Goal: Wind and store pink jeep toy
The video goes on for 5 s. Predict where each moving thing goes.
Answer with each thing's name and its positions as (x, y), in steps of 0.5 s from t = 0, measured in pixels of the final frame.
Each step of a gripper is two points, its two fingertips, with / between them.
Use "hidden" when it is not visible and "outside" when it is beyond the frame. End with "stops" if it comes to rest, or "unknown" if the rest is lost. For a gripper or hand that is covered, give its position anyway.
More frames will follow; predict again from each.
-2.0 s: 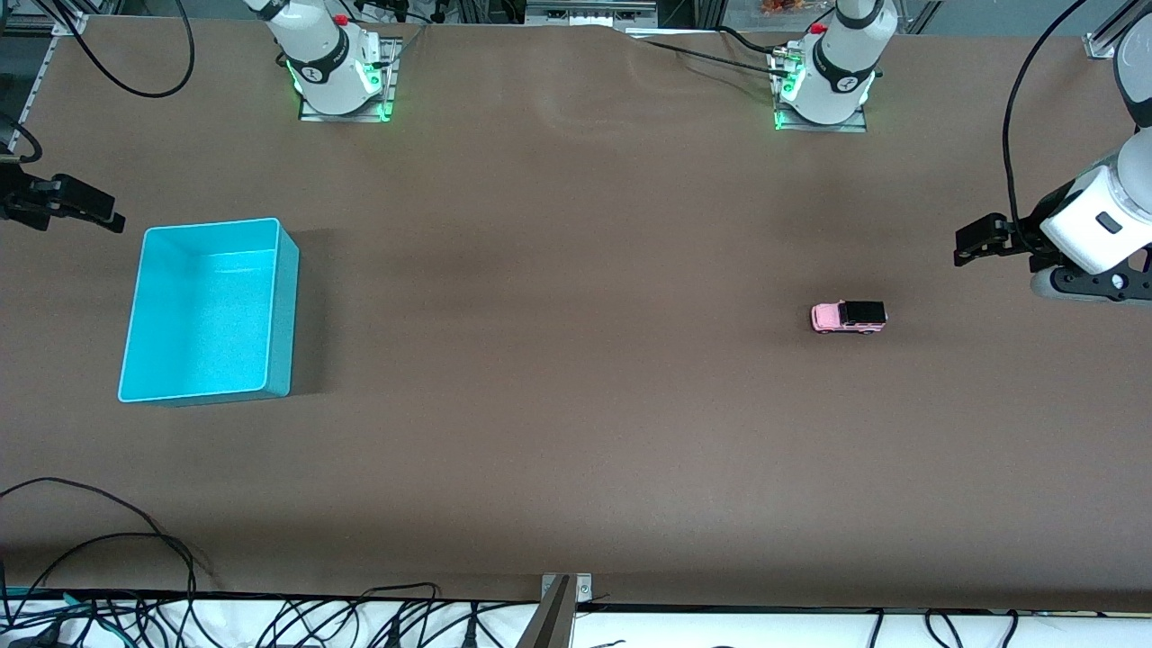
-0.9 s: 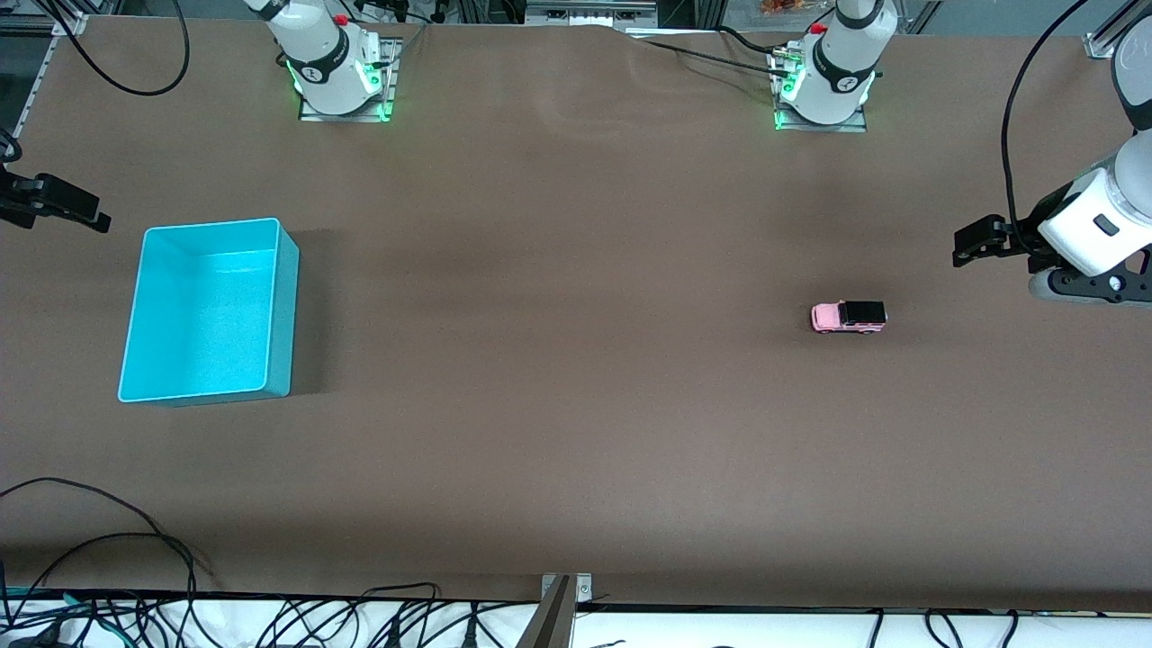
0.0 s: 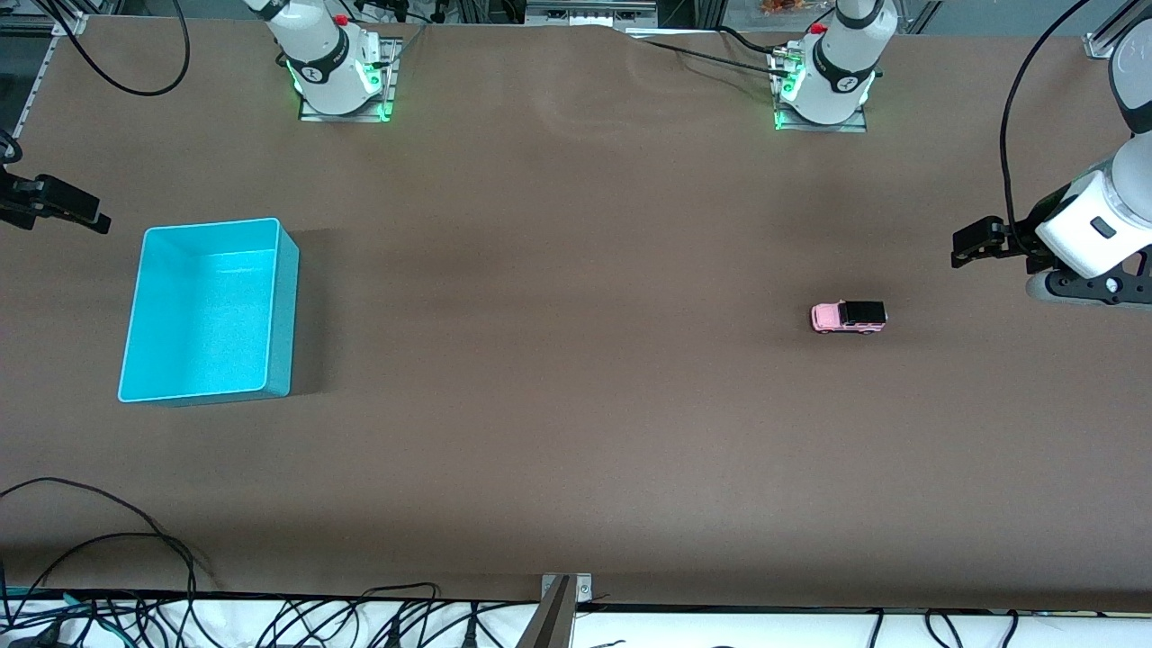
robot's left gripper: (957, 260)/(1025, 266) (956, 260)/(1025, 266) (956, 260)/(1025, 266) (956, 260)/(1025, 266) (956, 260)/(1025, 266) (954, 262)/(1022, 267) (952, 264)/(1020, 268) (949, 269)/(1016, 268) (938, 296)/(991, 264) (931, 332)/(950, 280) (893, 338)/(890, 289)
robot's right gripper: (37, 222)/(105, 226) (36, 223)/(105, 226) (46, 226)/(114, 228) (80, 240)/(148, 238) stops

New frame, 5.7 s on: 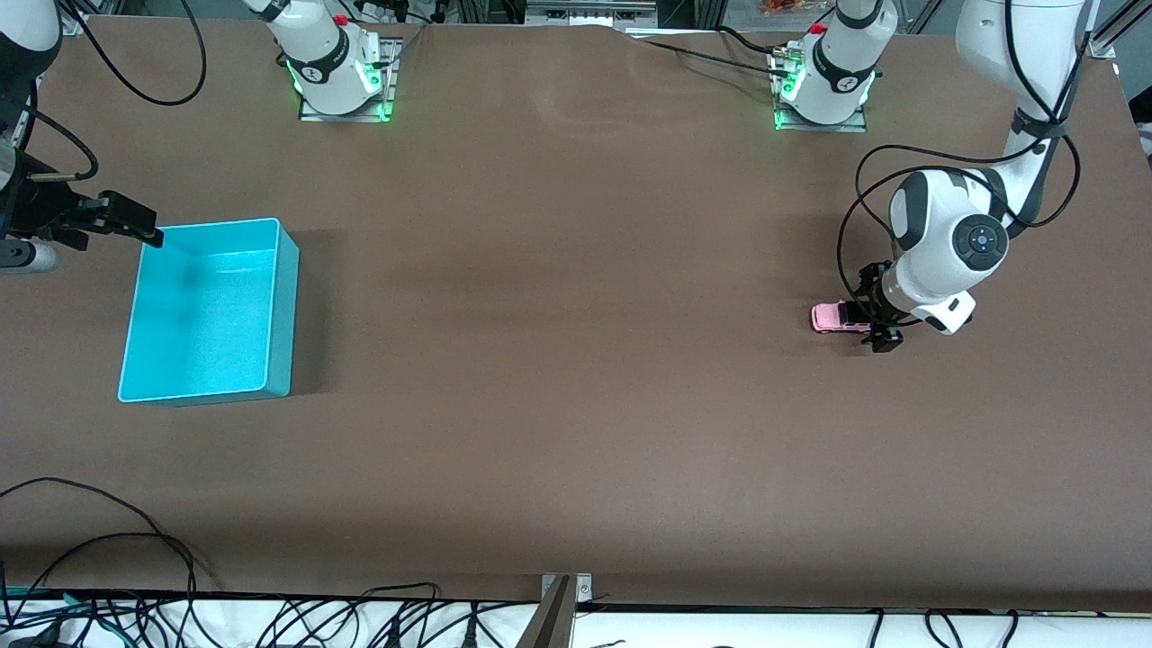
pink toy jeep: (850, 317) (849, 321) (825, 324) (788, 320) (788, 323) (810, 325) (858, 328) (901, 331) (903, 331) (885, 330) (831, 327)
robot's left gripper: (864, 341)/(856, 297) (852, 333)/(848, 309) (828, 339)/(825, 315) (785, 329)/(784, 305) (787, 333)/(783, 309) (813, 336)/(810, 312) (863, 341)/(861, 317) (908, 344)/(905, 320) (916, 357)/(910, 321) (973, 353)/(971, 301) (1023, 360)/(1037, 306)

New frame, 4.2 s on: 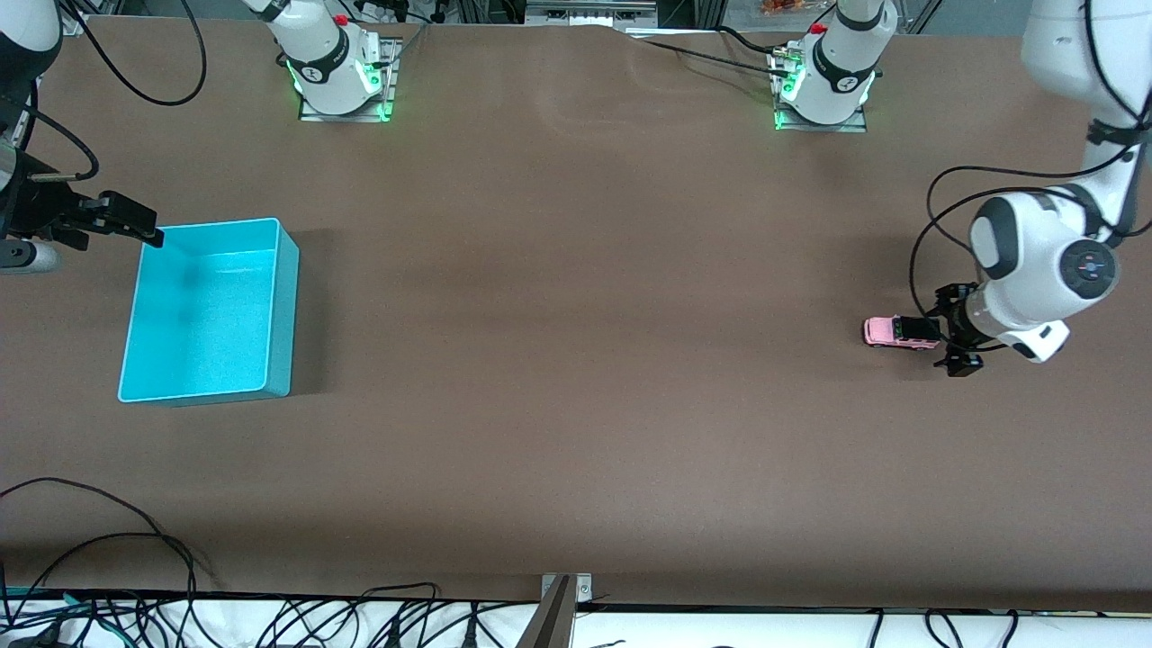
pink toy jeep: (902, 331) (873, 329) (803, 326) (681, 317) (558, 307) (430, 297) (328, 288) stops
robot's left gripper: (939, 364)/(932, 317) (993, 353)/(995, 299) (1031, 356)/(1059, 309) (1018, 347)/(1074, 325) (1021, 332)/(1084, 321) (1022, 331)/(1085, 319) (1013, 331)/(1076, 320) (1010, 332)/(1072, 322) (1008, 333)/(1070, 322) (999, 335)/(1061, 324) (988, 340)/(1050, 327)

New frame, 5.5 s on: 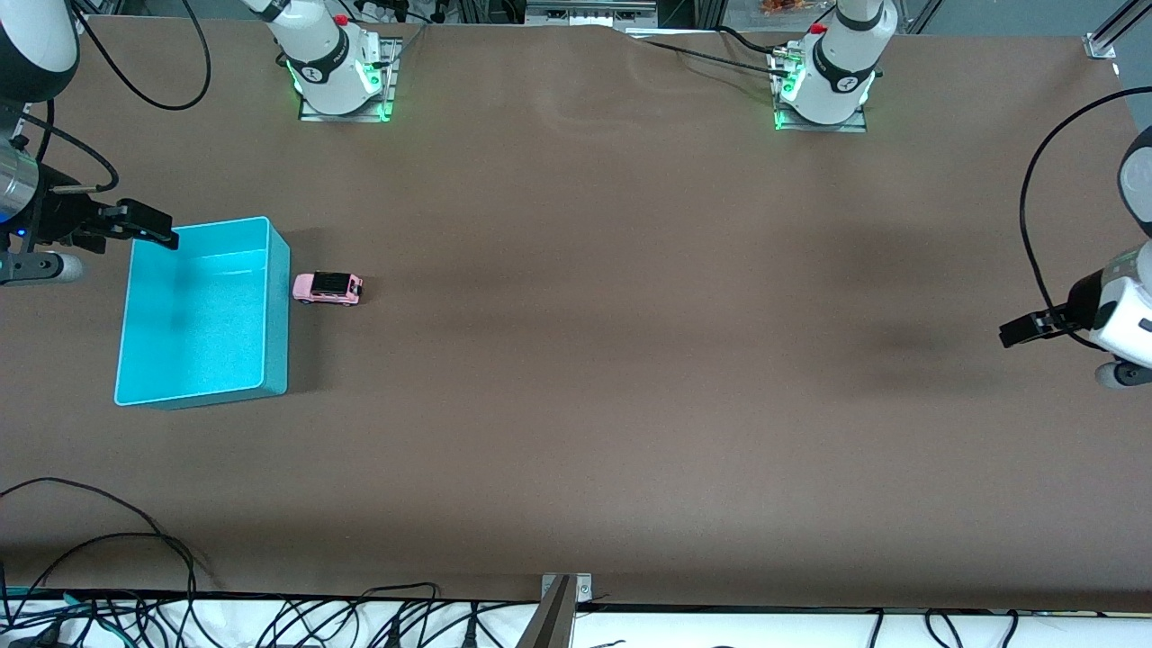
robot's left gripper: (1006, 339)/(1069, 324) (1013, 338)/(1075, 323) (1007, 339)/(1069, 325) (971, 329)/(1032, 319) (963, 313)/(1027, 305) (967, 314)/(1032, 306) (976, 316)/(1042, 308) (971, 315)/(1036, 308) stops
robot's right gripper: (106, 246)/(172, 242) (105, 247)/(171, 244) (104, 250)/(170, 247) (107, 253)/(172, 250) (120, 261)/(183, 258) (186, 286)/(243, 282) (263, 265)/(313, 266) (287, 263)/(332, 273) (310, 255)/(335, 288) (320, 257)/(330, 296) (326, 260)/(334, 299)

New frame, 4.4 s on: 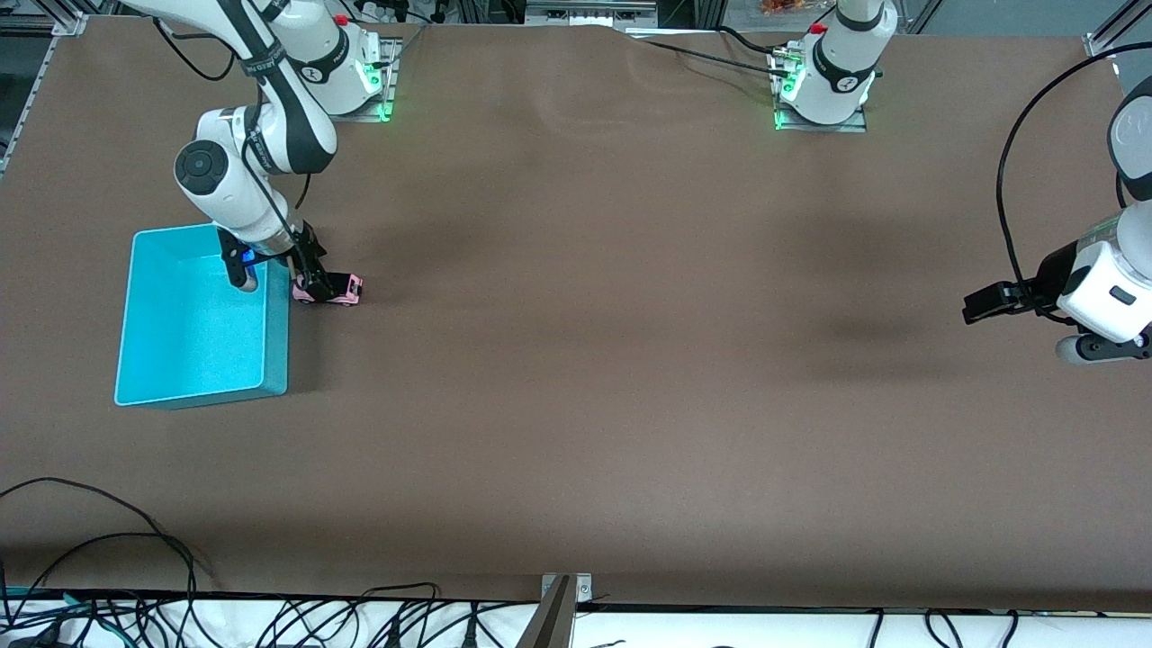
pink toy jeep: (328, 288) (326, 289) (325, 289) (328, 298) (326, 310) (279, 311) (228, 304) (196, 295) stops
robot's right gripper: (320, 256)/(331, 295) (325, 259)/(333, 299) (331, 272)/(336, 296) (327, 287)/(330, 309) (336, 295)/(341, 316) (280, 292)/(295, 312) (185, 284)/(207, 296) (181, 274)/(205, 281) (189, 273)/(212, 280) (181, 271)/(214, 282) (154, 266)/(197, 279)

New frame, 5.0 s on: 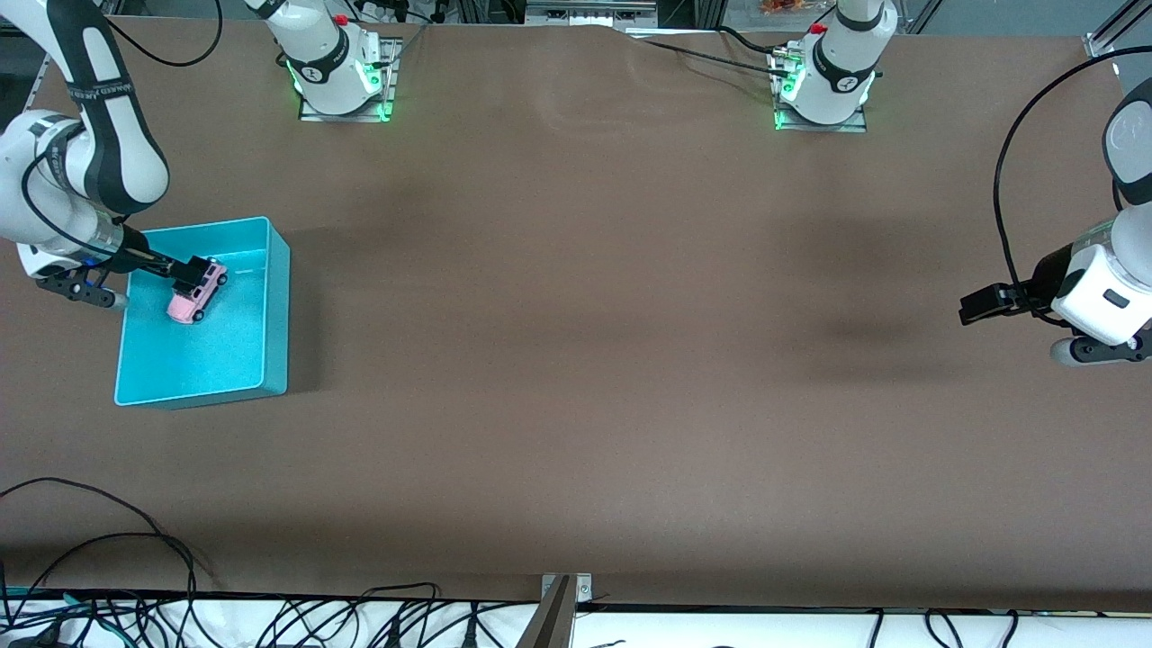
robot's left gripper: (965, 316)/(1029, 309) (965, 316)/(1029, 309) (965, 316)/(1029, 309) (965, 316)/(1028, 309) (964, 317)/(1028, 310) (963, 317)/(1028, 310) (966, 318)/(1030, 311) (979, 303)/(1046, 297) (974, 287)/(1042, 283) (982, 284)/(1051, 280) (983, 284)/(1053, 280)
robot's right gripper: (154, 266)/(197, 279) (120, 272)/(172, 282) (92, 255)/(147, 263) (93, 218)/(152, 222) (115, 218)/(180, 217) (106, 217)/(172, 217) (92, 217)/(158, 217) (90, 217)/(155, 218) (78, 223)/(146, 223) stops

